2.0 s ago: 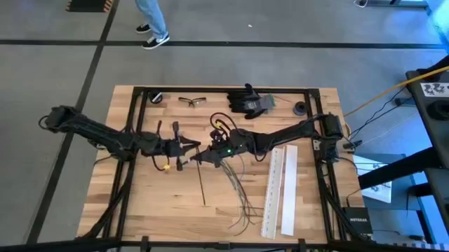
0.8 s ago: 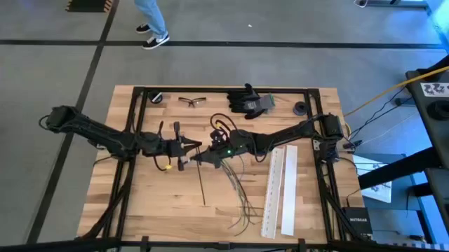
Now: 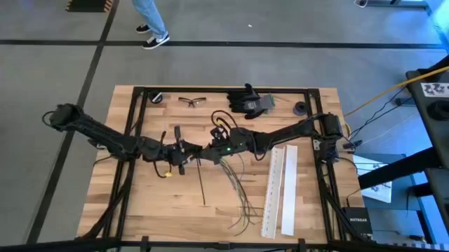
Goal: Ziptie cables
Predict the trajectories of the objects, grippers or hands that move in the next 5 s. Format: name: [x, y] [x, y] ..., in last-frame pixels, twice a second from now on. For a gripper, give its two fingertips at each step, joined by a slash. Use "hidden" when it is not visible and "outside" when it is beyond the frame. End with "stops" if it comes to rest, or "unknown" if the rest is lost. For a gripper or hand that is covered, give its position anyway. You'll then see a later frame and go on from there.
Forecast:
black zip tie: [199, 156] [200, 155] [192, 158] [186, 160] [184, 160] [183, 161] [183, 161] [184, 160] [186, 160] [190, 167] [192, 169]
right gripper: [192, 155]/[192, 157] [193, 153]/[193, 155] [198, 155]/[200, 161] [208, 161]/[212, 170] [207, 164]/[213, 170] [195, 163]/[203, 162] [185, 162]/[194, 155] [186, 159]/[194, 152] [189, 156]/[193, 153] [188, 169]/[190, 169] [190, 179]/[191, 181]

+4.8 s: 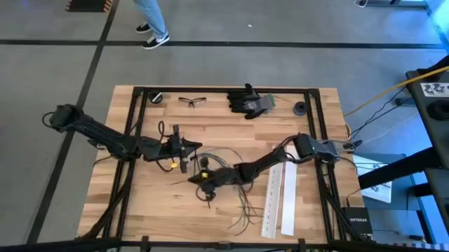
black zip tie: [192, 173] [192, 163] [192, 155] [189, 155] [188, 155] [188, 154] [192, 159] [198, 168] [201, 157] [199, 151] [199, 152]
left gripper: [203, 143]/[202, 146] [203, 141]/[202, 143] [203, 138]/[203, 140] [203, 135]/[203, 138] [203, 134]/[203, 136] [203, 134]/[203, 136] [203, 135]/[203, 137] [203, 137]/[203, 139] stops
right gripper: [187, 179]/[188, 181] [195, 180]/[195, 181] [200, 177]/[201, 178] [192, 165]/[201, 159] [188, 157]/[198, 150] [188, 152]/[193, 149] [189, 162]/[191, 162] [189, 182]/[190, 184] [201, 168]/[201, 170] [198, 160]/[198, 161] [198, 159]/[198, 161]

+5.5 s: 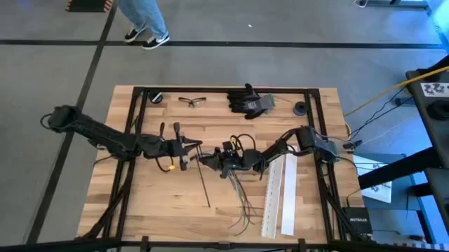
black zip tie: [199, 152] [197, 155] [196, 157] [194, 160] [195, 161] [196, 162] stops
left gripper: [203, 141]/[203, 143] [202, 143]/[202, 145] [201, 145]/[201, 147] [201, 146]/[201, 148] [200, 150]/[200, 152] [199, 153]/[199, 156] stops
right gripper: [198, 159]/[198, 160] [196, 158]/[196, 160] [194, 157]/[194, 159] [192, 156]/[192, 158] [192, 157]/[192, 159] [192, 158]/[192, 160] [192, 159]/[192, 162] [194, 163]/[194, 166] [194, 168]/[194, 172] [193, 170]/[194, 175] [193, 172]/[194, 175]

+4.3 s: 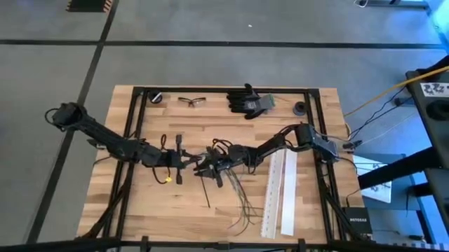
right gripper: [193, 169]/[194, 175] [193, 171]/[194, 175] [193, 173]/[194, 175] [193, 172]/[193, 173] [192, 171]/[193, 173] [196, 167]/[199, 171] [202, 146]/[207, 149] [192, 152]/[196, 156] [186, 156]/[190, 160] [185, 145]/[188, 148] [190, 130]/[192, 132]

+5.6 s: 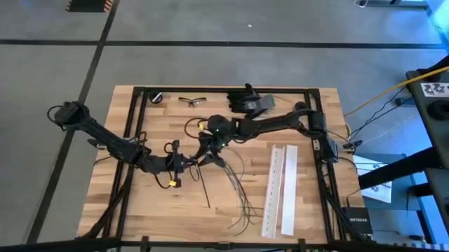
black zip tie: [194, 172] [195, 169] [194, 171] [194, 173] [196, 172] [196, 171] [194, 175] [194, 174] [191, 177] [186, 171] [185, 168]
left gripper: [198, 162]/[198, 163] [196, 162]/[196, 165] [197, 162]/[197, 165] [197, 163]/[197, 165] [196, 164]/[196, 166] [197, 163]/[197, 165] [197, 166]/[197, 168] [197, 165]/[197, 167] [193, 169]/[193, 170] [189, 162]/[188, 164] [187, 157]/[187, 159]
right gripper: [192, 159]/[199, 165] [189, 161]/[196, 167] [190, 160]/[194, 163] [190, 159]/[194, 164] [187, 161]/[191, 164] [184, 157]/[187, 158] [185, 137]/[188, 139] [201, 133]/[201, 139] [202, 151]/[204, 160] [195, 153]/[196, 161] [192, 155]/[192, 160]

